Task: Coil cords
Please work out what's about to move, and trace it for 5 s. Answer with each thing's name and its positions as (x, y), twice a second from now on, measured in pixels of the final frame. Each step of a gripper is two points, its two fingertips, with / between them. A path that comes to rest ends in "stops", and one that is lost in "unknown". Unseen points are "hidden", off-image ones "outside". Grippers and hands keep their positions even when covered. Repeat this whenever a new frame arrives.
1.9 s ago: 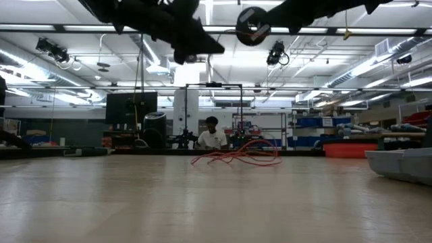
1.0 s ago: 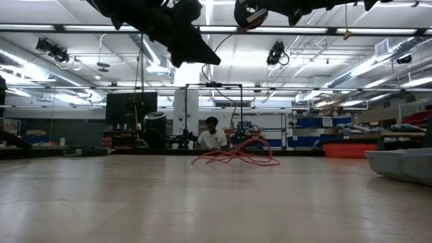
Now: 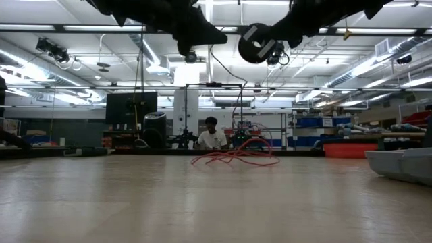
black spool: (257, 43) (238, 40) (222, 14) (225, 4) (251, 7) (256, 12) (251, 17) (244, 27) (243, 27) (246, 23) (246, 22)
red cord: (241, 136) (242, 137) (244, 135) (246, 134) (251, 133) (251, 133) (251, 133) (250, 136) stops
robot's left gripper: (227, 39)/(227, 39) (232, 23)/(232, 23) (244, 24)/(244, 24) (240, 44)/(240, 38) (233, 42)/(232, 35) (237, 31)/(238, 25) (238, 22)/(240, 19) (233, 34)/(233, 34) (234, 27)/(234, 27) (237, 19)/(237, 19) (235, 27)/(236, 26)
robot's right gripper: (265, 36)/(265, 36) (248, 33)/(248, 33) (228, 6)/(228, 7) outside outside (268, 5)/(268, 5) (261, 11)/(261, 11) (267, 11)/(265, 14) (267, 20)/(266, 22) (258, 16)/(257, 18) (250, 16)/(250, 17)

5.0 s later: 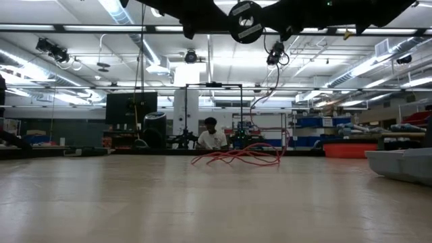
black spool: (246, 22) hidden hidden hidden hidden (259, 1) (264, 6) (267, 32) (258, 51) (243, 51) (240, 36)
red cord: (252, 138) (249, 132) (245, 130) (244, 130) (244, 130) (233, 129) (229, 128) (229, 125) (230, 122) (234, 127) (235, 131)
robot's left gripper: (234, 29)/(235, 28) (241, 32)/(245, 24) (263, 39)/(270, 30) (271, 40)/(276, 30) (265, 49)/(266, 49) (232, 57)/(232, 57) (219, 54)/(219, 54) (219, 43)/(219, 43) (229, 24)/(229, 24) (243, 20)/(243, 20) (256, 42)/(256, 42)
robot's right gripper: (250, 16)/(250, 16) outside outside outside outside outside outside (271, 16)/(271, 16) (262, 48)/(262, 48) (248, 39)/(248, 39) (243, 25)/(243, 25)

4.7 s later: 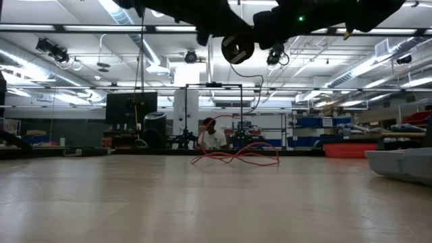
black spool: (238, 47) (241, 31) (245, 17) (248, 11) (250, 20) (263, 18) (270, 11) (264, 11) (258, 15) (256, 29) (254, 40)
red cord: (236, 130) (235, 132) (235, 133) (239, 134) (245, 136) (248, 136) (246, 135) (243, 135) (241, 136) (245, 140) (248, 143)
robot's left gripper: (253, 29)/(253, 29) (253, 44)/(253, 44) (243, 54)/(243, 54) (220, 73)/(224, 75) (221, 78)/(224, 80) (213, 94)/(216, 95) (227, 58)/(228, 55) (239, 62)/(240, 57) (241, 69)/(243, 64) (240, 55)/(242, 49) (240, 57)/(242, 51)
robot's right gripper: (243, 37)/(243, 37) (247, 10)/(247, 10) (253, 13)/(254, 13) outside (257, 17)/(257, 17) (270, 14)/(270, 14) (280, 0)/(280, 0) (272, 7)/(272, 7) (267, 1)/(267, 1) (262, 33)/(262, 33) (259, 38)/(259, 38)

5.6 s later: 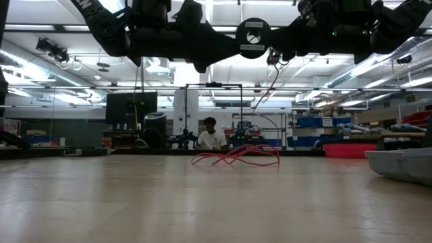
black spool: (254, 38) (251, 45) (248, 51) (245, 55) (246, 49) (251, 46) (252, 45) (253, 43) (255, 41) (256, 27) (254, 18)
red cord: (248, 143) (247, 143) (246, 143) (244, 143) (244, 142) (245, 142) (246, 142) (247, 143) (249, 143) (246, 139) (241, 137)
robot's left gripper: (241, 49)/(243, 43) (244, 44)/(244, 44) (244, 46)/(244, 46) (237, 51)/(237, 51) (236, 50)/(236, 50) (242, 47)/(242, 47) (244, 39)/(244, 39) (244, 40)/(244, 40) (244, 41)/(245, 37) (244, 55)/(245, 48) (245, 63)/(246, 57)
robot's right gripper: (259, 37)/(259, 37) (254, 43)/(254, 44) (270, 30)/(269, 34) (274, 64)/(274, 66) (275, 71)/(275, 70) (270, 37)/(270, 40) (270, 32)/(269, 35) (249, 34)/(248, 36) (250, 41)/(250, 41) (260, 12)/(260, 12) (253, 5)/(253, 5)

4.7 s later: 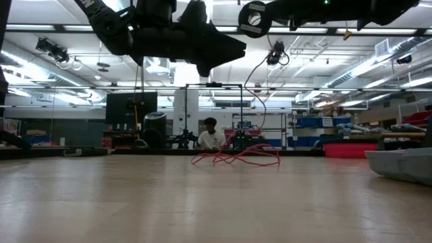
black spool: (255, 20) (253, 18) (251, 16) (253, 28) (256, 46) (254, 62) (240, 67) (239, 56) (243, 41) (246, 27) (252, 30)
red cord: (243, 137) (239, 137) (236, 136) (227, 133) (225, 131) (232, 127) (236, 129) (236, 131) (235, 135) (234, 138) (240, 139)
robot's left gripper: (245, 53)/(246, 46) (246, 68)/(247, 63) (242, 75)/(242, 75) (216, 73)/(216, 73) (203, 58)/(203, 58) (217, 21)/(217, 21) (235, 21)/(235, 21) (243, 29)/(243, 29) (241, 39)/(241, 39) (235, 49)/(235, 49) (236, 43)/(237, 42)
robot's right gripper: (256, 10)/(256, 10) outside outside (253, 16)/(253, 16) (255, 37)/(255, 37) (253, 51)/(253, 51) (243, 59)/(243, 59) (228, 27)/(228, 27) (231, 8)/(231, 8) (246, 17)/(246, 17) (251, 26)/(251, 26)

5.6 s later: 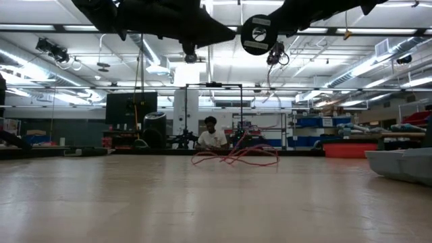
black spool: (259, 34) (246, 33) (241, 35) (241, 41) (240, 38) (239, 31) (241, 27) (243, 25) stops
red cord: (247, 140) (243, 139) (242, 138) (243, 139) (241, 139) (242, 138) (243, 137) (242, 137) (248, 137) (255, 137) (260, 137)
robot's left gripper: (235, 35)/(236, 34) (236, 30)/(237, 28) (236, 31)/(236, 31) (235, 39)/(235, 39) (240, 26)/(240, 26) (233, 25)/(233, 25) (235, 23)/(235, 23) (238, 22)/(238, 22) stops
robot's right gripper: (257, 27)/(257, 27) (244, 26)/(244, 26) (237, 23)/(237, 23) (255, 0)/(253, 4) (261, 48)/(260, 49) (263, 65)/(263, 63) (261, 101)/(257, 91) (249, 97)/(245, 88) (242, 83)/(241, 81) (264, 95)/(263, 94) (276, 67)/(276, 67)

